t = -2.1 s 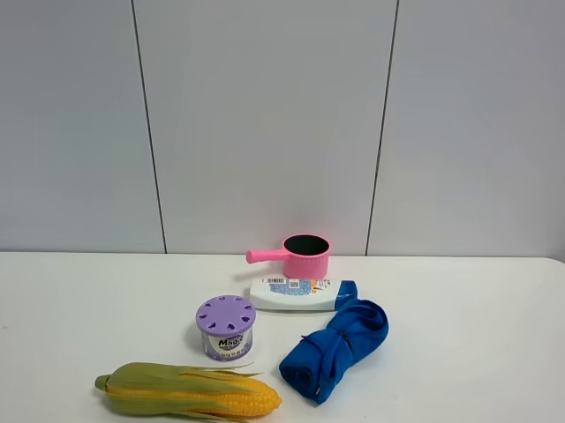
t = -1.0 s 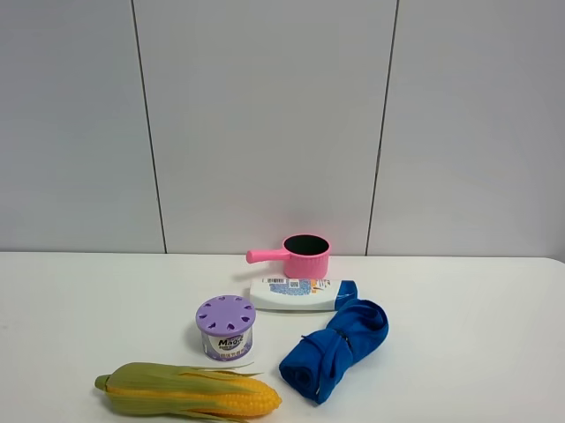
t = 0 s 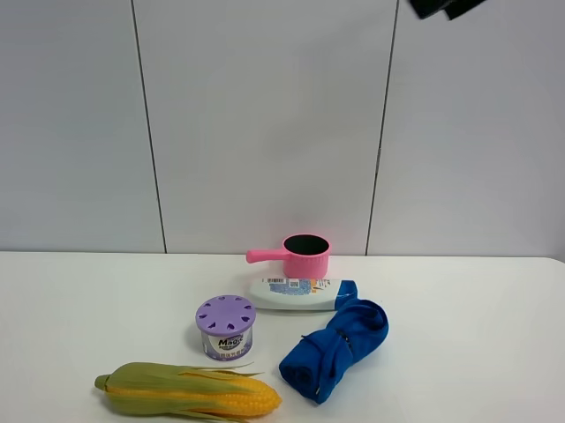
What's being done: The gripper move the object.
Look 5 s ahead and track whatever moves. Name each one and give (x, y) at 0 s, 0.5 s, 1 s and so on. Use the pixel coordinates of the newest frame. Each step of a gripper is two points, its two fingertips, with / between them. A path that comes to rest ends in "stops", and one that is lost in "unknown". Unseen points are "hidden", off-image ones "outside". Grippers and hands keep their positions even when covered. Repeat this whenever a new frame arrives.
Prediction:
yellow corn cob with green husk: (188, 391) (188, 391) (188, 391) (188, 391) (188, 391) (188, 391) (188, 391) (188, 391) (195, 391) (244, 308) (320, 184)
black robot gripper: (420, 17)/(450, 18) (221, 185)/(266, 150) (143, 307)/(194, 244) (143, 370)/(189, 303) (154, 421)/(190, 363) (144, 421)/(180, 377) (147, 421)/(180, 388) (155, 421)/(181, 391) (160, 421)/(185, 394) (210, 327)/(241, 300) (293, 189)/(331, 163)

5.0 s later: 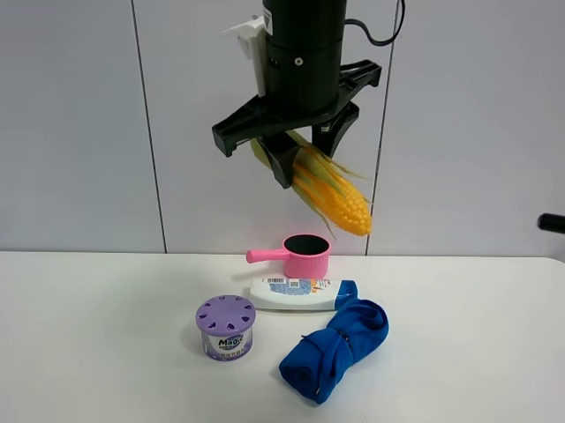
yellow corn cob with green husk: (313, 181) (402, 227) (491, 273) (431, 317) (424, 326) (423, 325) stops
black robot gripper: (286, 186)/(324, 160) (373, 229)/(409, 205) (460, 272)/(494, 251) (407, 311)/(438, 297) (401, 321)/(433, 308) (400, 323)/(441, 307) (409, 281)/(470, 261) (433, 190)/(501, 171) outside outside outside

